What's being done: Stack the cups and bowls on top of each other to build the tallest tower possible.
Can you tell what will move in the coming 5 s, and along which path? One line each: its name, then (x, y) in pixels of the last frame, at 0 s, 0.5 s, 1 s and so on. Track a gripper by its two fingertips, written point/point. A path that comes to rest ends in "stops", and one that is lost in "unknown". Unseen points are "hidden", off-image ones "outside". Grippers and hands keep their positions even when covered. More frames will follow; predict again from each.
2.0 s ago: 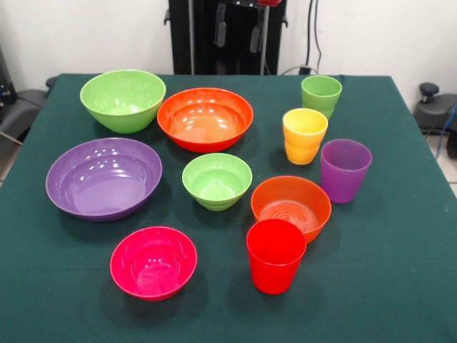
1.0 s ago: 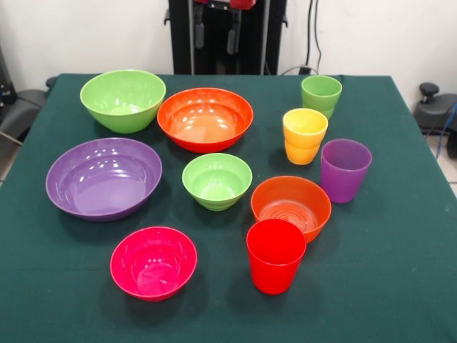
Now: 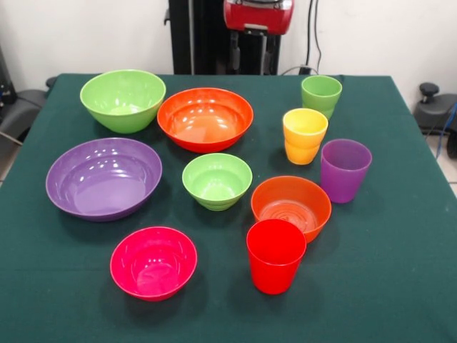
gripper: (266, 73)/(242, 70) (271, 84)/(247, 81) (275, 90)/(251, 87) (287, 90)/(263, 87) (295, 90)/(270, 87) (292, 97)/(268, 93) (292, 110)/(268, 105) (288, 118)/(264, 113) (295, 121)/(271, 115) (303, 121)/(280, 116) (303, 123)/(279, 117)

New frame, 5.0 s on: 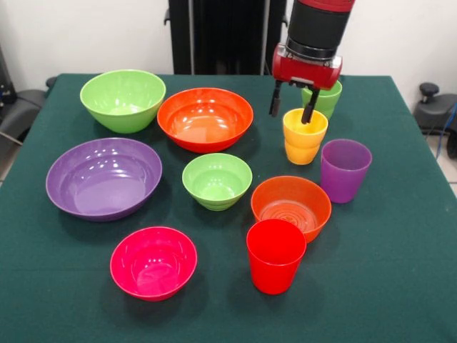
gripper: (303, 123)/(279, 117) (299, 138)/(276, 132) (292, 146)/(269, 140) (294, 145)/(272, 139) (297, 144)/(274, 138) (298, 144)/(275, 137) (298, 144)/(275, 138) (297, 144)/(274, 138) stops

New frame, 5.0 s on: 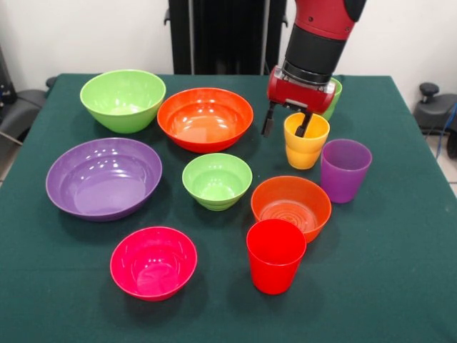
yellow cup: (306, 140) (306, 140) (303, 147) (301, 146) (299, 146) (289, 136) (275, 130) (279, 126) (283, 120) (289, 114) (289, 111)
gripper: (294, 145)/(271, 138) (293, 145)/(272, 138) (285, 139)/(285, 139) (284, 139)/(284, 139) (283, 139)/(283, 139) (268, 126)/(268, 126) (248, 118)/(248, 118) (258, 116)/(258, 116) (263, 109)/(263, 109) (269, 105)/(269, 105) (268, 102)/(268, 102)

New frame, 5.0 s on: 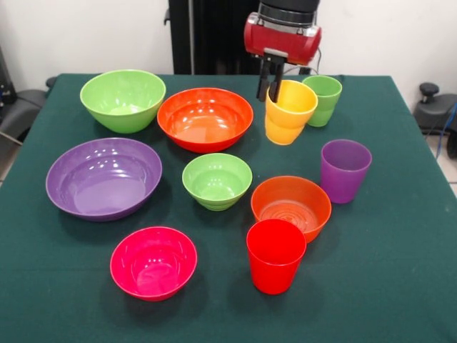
yellow cup: (289, 111) (284, 104) (280, 94) (269, 89) (256, 86) (251, 84) (237, 83) (230, 82) (229, 85) (229, 90) (215, 88)
gripper: (268, 102)/(268, 102) (263, 94)/(263, 94) (259, 85)/(259, 85) (249, 80)/(249, 80) (236, 78)/(236, 78) (232, 77)/(232, 77) (220, 76)/(220, 76) (210, 74)/(210, 74) (211, 77)/(211, 77) (213, 84)/(213, 84) (198, 82)/(198, 82)

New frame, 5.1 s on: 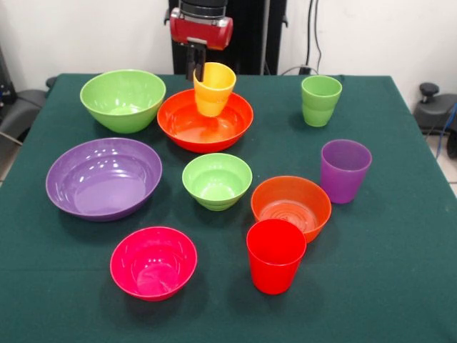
yellow cup: (214, 88) (210, 90) (213, 93) (219, 95) (221, 95) (212, 98) (196, 104) (198, 107) (204, 107) (209, 108) (210, 105)
gripper: (196, 82)/(196, 82) (194, 83)/(194, 83) (199, 86)/(199, 86) (205, 87)/(205, 87) (205, 87)/(205, 87) (196, 88)/(196, 88) (179, 95)/(179, 95) (182, 97)/(182, 97) (188, 97)/(188, 97) (192, 99)/(192, 99) (193, 96)/(193, 96)

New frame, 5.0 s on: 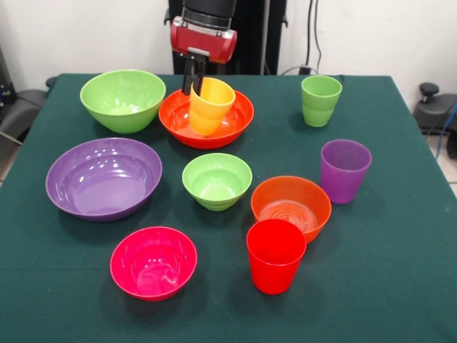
gripper: (193, 96)/(193, 96) (194, 94)/(194, 94) (193, 94)/(193, 94) (193, 94)/(193, 94) (193, 94)/(193, 94) (193, 94)/(193, 94) (193, 93)/(193, 93) (193, 93)/(193, 93) (193, 93)/(193, 93) (193, 93)/(193, 93) (204, 95)/(181, 89)

